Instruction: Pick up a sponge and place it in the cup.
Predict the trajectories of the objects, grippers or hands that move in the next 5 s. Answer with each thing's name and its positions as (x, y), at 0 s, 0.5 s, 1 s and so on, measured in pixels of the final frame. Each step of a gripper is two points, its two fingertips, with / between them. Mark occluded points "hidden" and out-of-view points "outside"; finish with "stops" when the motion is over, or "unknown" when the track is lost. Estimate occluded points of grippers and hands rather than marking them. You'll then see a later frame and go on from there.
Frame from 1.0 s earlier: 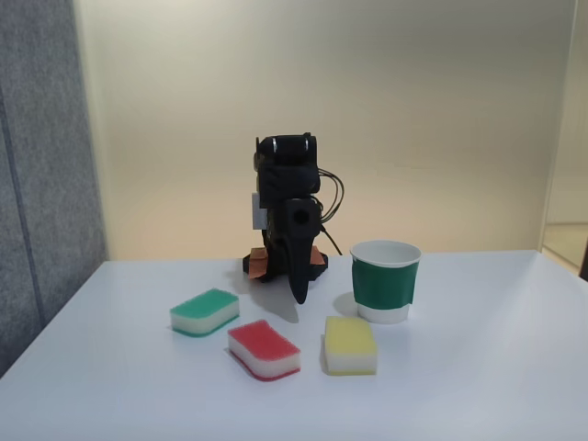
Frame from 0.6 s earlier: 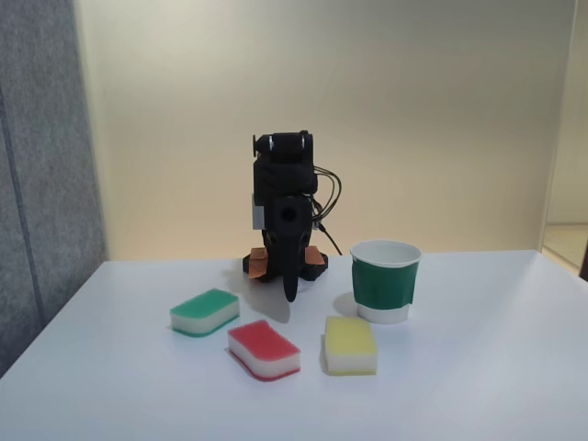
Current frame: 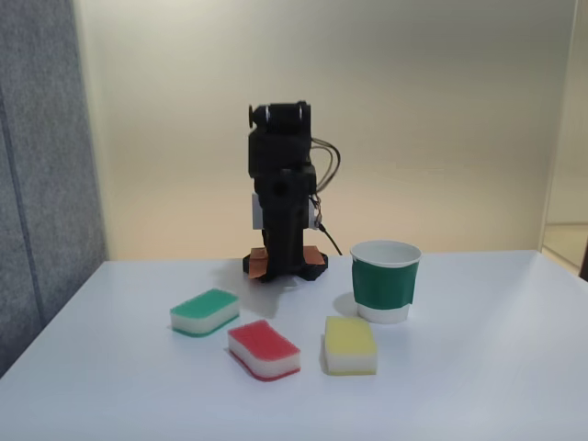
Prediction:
red and white sponge: (264, 350) (264, 350) (264, 350) (264, 350) (264, 350) (264, 350) (264, 350) (264, 350) (264, 350) (264, 350) (289, 308)
black robot gripper: (283, 274)/(283, 277) (280, 275)/(281, 277) (280, 300)/(282, 301) (276, 301)/(283, 304) (265, 308)/(281, 308) (253, 317)/(279, 312) (236, 327)/(283, 318) (217, 337)/(289, 326) (225, 354)/(293, 338) (237, 366)/(287, 347) (267, 320)/(307, 306)

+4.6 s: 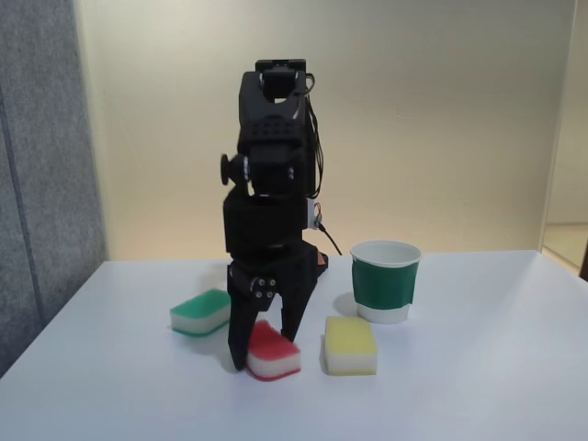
red and white sponge: (264, 350) (295, 298) (327, 246) (357, 205) (380, 213) (390, 240) (385, 273) stops
black robot gripper: (240, 368)/(286, 349) (274, 307)/(312, 296) (307, 246)/(339, 242) (339, 200)/(365, 202) (360, 210)/(390, 217) (366, 221)/(406, 226) (363, 217)/(397, 216) (343, 201)/(349, 201) (267, 197)/(268, 199) (270, 215)/(271, 218) (287, 266)/(288, 270)

